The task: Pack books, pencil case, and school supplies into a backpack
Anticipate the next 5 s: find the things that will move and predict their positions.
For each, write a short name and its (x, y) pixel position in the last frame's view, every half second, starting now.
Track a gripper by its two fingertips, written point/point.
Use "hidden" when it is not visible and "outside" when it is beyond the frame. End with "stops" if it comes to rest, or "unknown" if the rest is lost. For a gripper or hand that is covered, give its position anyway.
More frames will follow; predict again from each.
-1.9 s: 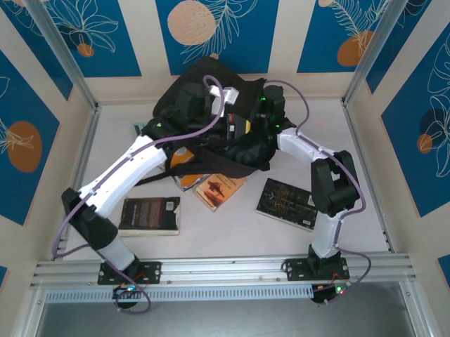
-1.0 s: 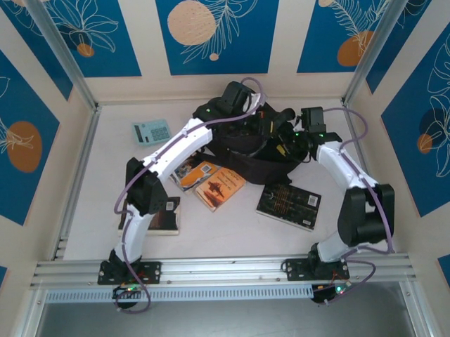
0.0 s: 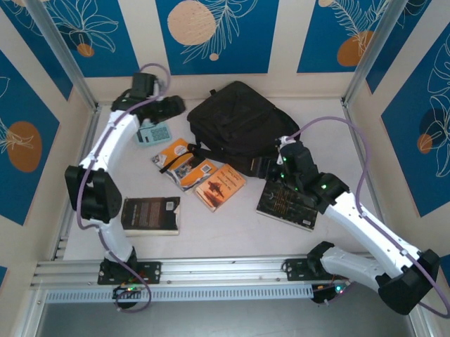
light blue calculator: (151, 133) (151, 133) (153, 132) (151, 133) (174, 126) (209, 165) (230, 184) (247, 192) (267, 195) (282, 198) (283, 198)
left gripper: (184, 105)/(182, 112) (149, 128)/(137, 142) (147, 134)/(139, 142) (144, 135)/(140, 140) (164, 134)/(161, 138) (193, 170)/(192, 174) (213, 187)/(212, 190) (230, 182)/(227, 186) (247, 155)/(243, 163) (261, 134)/(255, 145) (265, 140)/(260, 148)
right gripper: (252, 164)/(258, 172) (243, 176)/(250, 183) (238, 177)/(246, 184) (239, 175)/(246, 183) (242, 177)/(257, 187) (255, 169)/(275, 181) (251, 178)/(263, 185) (253, 189)/(258, 192) (271, 195)/(275, 199) (286, 200)/(288, 205) (286, 201)/(289, 206)

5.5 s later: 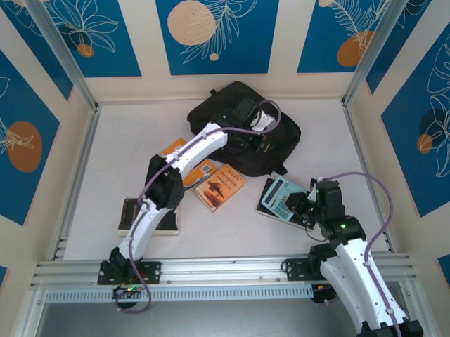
black backpack: (243, 129) (242, 137) (241, 145) (241, 150) (240, 148) (238, 146) (238, 146) (237, 145) (236, 144) stops
light blue calculator: (285, 199) (282, 182) (279, 166) (271, 162) (260, 157) (250, 144) (246, 139) hidden hidden hidden hidden
left gripper: (269, 145)/(264, 152) (261, 138)/(255, 145) (252, 131)/(245, 138) (247, 126)/(239, 133) (248, 124)/(240, 131) (250, 123)/(241, 130) (249, 125)/(240, 131) (241, 135)/(233, 140) (217, 159)/(204, 165) (176, 191)/(152, 206) (164, 203)/(142, 220)
right gripper: (287, 201)/(290, 206) (286, 185)/(289, 191) (286, 169)/(289, 176) (280, 163)/(283, 171) (269, 154)/(270, 164) (261, 138)/(258, 150) (264, 132)/(266, 146) (275, 143)/(281, 156) (272, 162)/(277, 172) (243, 177)/(250, 183) (217, 184)/(224, 190)

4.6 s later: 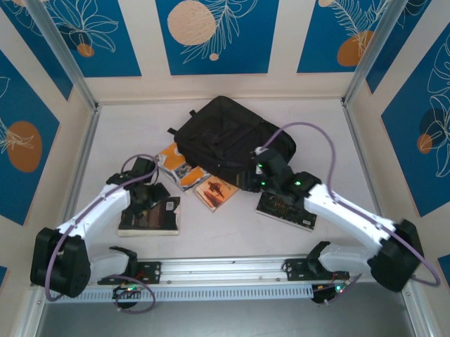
thick dark brown book: (150, 216) (151, 215) (153, 215) (155, 215) (157, 215) (160, 216) (171, 206) (192, 179) (200, 169) stops
left gripper: (167, 198)/(142, 214) (163, 204)/(142, 221) (158, 211)/(142, 228) (153, 217)/(141, 234) (155, 216)/(142, 234) (157, 215)/(143, 233) (167, 205)/(150, 226) (188, 178)/(171, 198) (198, 171)/(186, 181) (196, 171)/(191, 176) (194, 171)/(190, 176)
right gripper: (237, 180)/(245, 185) (212, 186)/(219, 191) (187, 191)/(194, 197) (162, 197)/(169, 203) (165, 201)/(171, 207) (169, 205)/(173, 211) (181, 199)/(184, 205) (202, 178)/(206, 182) (211, 171)/(214, 176) (218, 172)/(223, 179) (216, 173)/(229, 187)

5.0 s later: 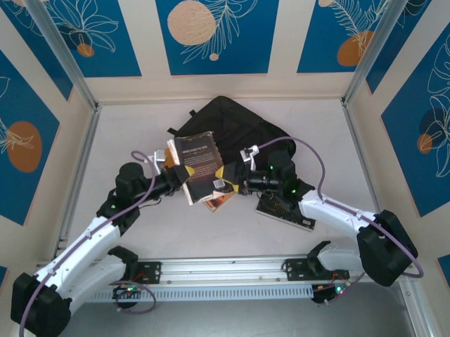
thick dark brown book: (200, 168) (194, 160) (195, 160) (210, 164) (214, 163) (214, 163) (216, 166) (211, 165) (211, 162) (214, 161) (277, 145)
left gripper: (194, 171)/(190, 176) (191, 164)/(187, 170) (193, 165)/(189, 171) (197, 168)/(194, 176) (203, 166)/(197, 181) (206, 162)/(196, 181) (203, 164)/(198, 177) (199, 163)/(195, 170) (198, 162)/(194, 169) (200, 163)/(196, 172) (243, 150)/(235, 159)
right gripper: (216, 173)/(229, 187) (203, 172)/(214, 188) (204, 168)/(214, 186) (215, 171)/(222, 181) (220, 170)/(226, 179) (221, 170)/(229, 182) (224, 174)/(234, 191) (226, 175)/(233, 190) (227, 173)/(232, 184) (226, 172)/(231, 179) (280, 162)/(283, 169)

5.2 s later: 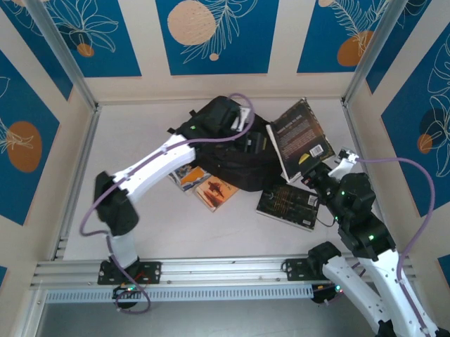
black backpack: (234, 143) (234, 143) (235, 146) (235, 154) (228, 174) (230, 177) (230, 177) (229, 177) (227, 176) stops
light blue calculator: hidden hidden hidden (247, 140) hidden hidden hidden (249, 164) (246, 161) stops
thick dark brown book: (300, 140) (335, 152) (323, 151) (306, 155) (275, 181) (268, 198) (267, 199) (267, 200) (262, 202) (253, 194) (246, 182)
orange paperback book: (220, 187) (220, 187) (219, 189) (218, 194) (214, 207) stops
left gripper: (266, 143)/(257, 150) (281, 168)/(271, 176) (270, 144)/(262, 151) (254, 129)/(247, 135) (228, 150)/(221, 155) (230, 163)/(221, 168) (237, 166)/(229, 172) (242, 164)/(234, 170) (240, 150)/(233, 154) (238, 147)/(230, 150) (239, 145)/(232, 148)
right gripper: (300, 159)/(302, 168) (324, 170)/(326, 177) (317, 170)/(319, 177) (306, 174)/(308, 181) (285, 193)/(287, 201) (279, 208)/(283, 214) (278, 208)/(282, 215) (278, 209)/(281, 216) (274, 209)/(278, 215) (267, 199)/(271, 206) (260, 186)/(264, 194)

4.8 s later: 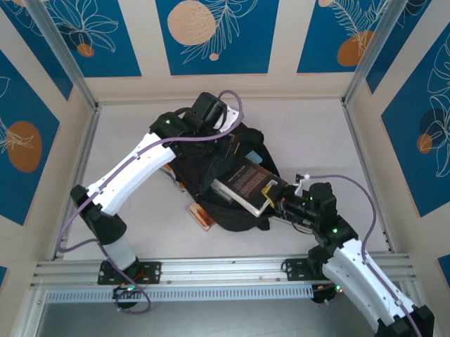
black backpack: (226, 175) (225, 174) (225, 173) (221, 167) (215, 160) (210, 152) (209, 151) (209, 149) stops
light blue calculator: (245, 159) hidden hidden hidden hidden (224, 138) hidden hidden hidden hidden hidden
thick dark brown book: (248, 185) (242, 176) (234, 166) hidden hidden hidden hidden hidden hidden hidden hidden
black book with yellow text: (289, 204) (289, 204) (289, 204) (289, 204) (289, 204) (289, 204) (288, 206) (287, 207) (285, 209) (278, 212) (274, 213)
left gripper: (238, 146)/(231, 150) (240, 143)/(232, 147) (240, 140)/(231, 143) (233, 134)/(224, 137) (223, 127)/(213, 131) (212, 120)/(203, 125) (229, 155)/(221, 160) (247, 191)/(238, 196) (264, 226)/(256, 231) (258, 219)/(251, 224) (254, 211)/(248, 217)
right gripper: (262, 190)/(266, 198) (256, 180)/(260, 188) (241, 172)/(247, 181) (236, 169)/(243, 178) (240, 166)/(248, 176) (244, 164)/(253, 175) (262, 170)/(272, 183) (280, 176)/(291, 192) (297, 183)/(309, 200) (285, 194)/(299, 210) (278, 206)/(293, 223)

